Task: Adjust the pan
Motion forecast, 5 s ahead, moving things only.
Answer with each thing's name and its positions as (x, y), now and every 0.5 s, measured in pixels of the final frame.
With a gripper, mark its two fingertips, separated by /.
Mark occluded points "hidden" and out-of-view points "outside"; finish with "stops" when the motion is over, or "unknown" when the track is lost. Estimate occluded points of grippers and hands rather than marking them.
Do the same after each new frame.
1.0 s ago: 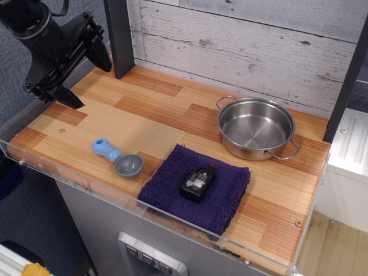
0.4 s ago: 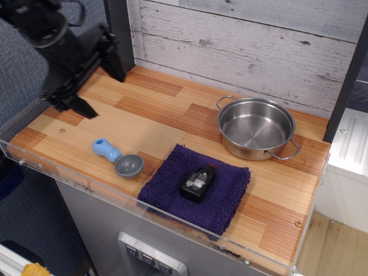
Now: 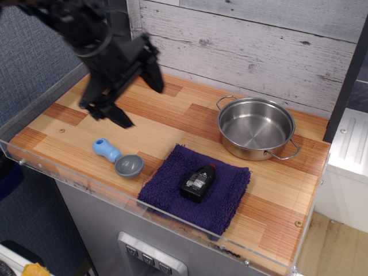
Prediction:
silver two-handled pan: (256, 128) (256, 128) (256, 128) (257, 128) (259, 128) (266, 127) (270, 122) (246, 79) (185, 41) (153, 56) (147, 80)
black robot gripper: (130, 126)/(160, 91) (168, 130)/(204, 104) (188, 137)/(228, 119) (203, 142)/(241, 127) (219, 143)/(252, 136) (226, 144)/(238, 138) (226, 133)/(237, 129) (201, 94)/(213, 89) (147, 61)/(158, 56) (120, 75)/(130, 68) (114, 94)/(125, 87)

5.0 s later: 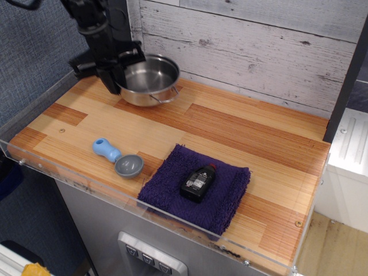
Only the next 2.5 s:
silver two-handled pan: (147, 80) (149, 87) (149, 92) (153, 91) (159, 90) (159, 90)
black robot gripper: (114, 94)/(125, 87) (117, 103)/(127, 96) (113, 109)/(130, 102) (121, 106)/(154, 96) (128, 70)/(168, 59) (98, 44)/(141, 30)

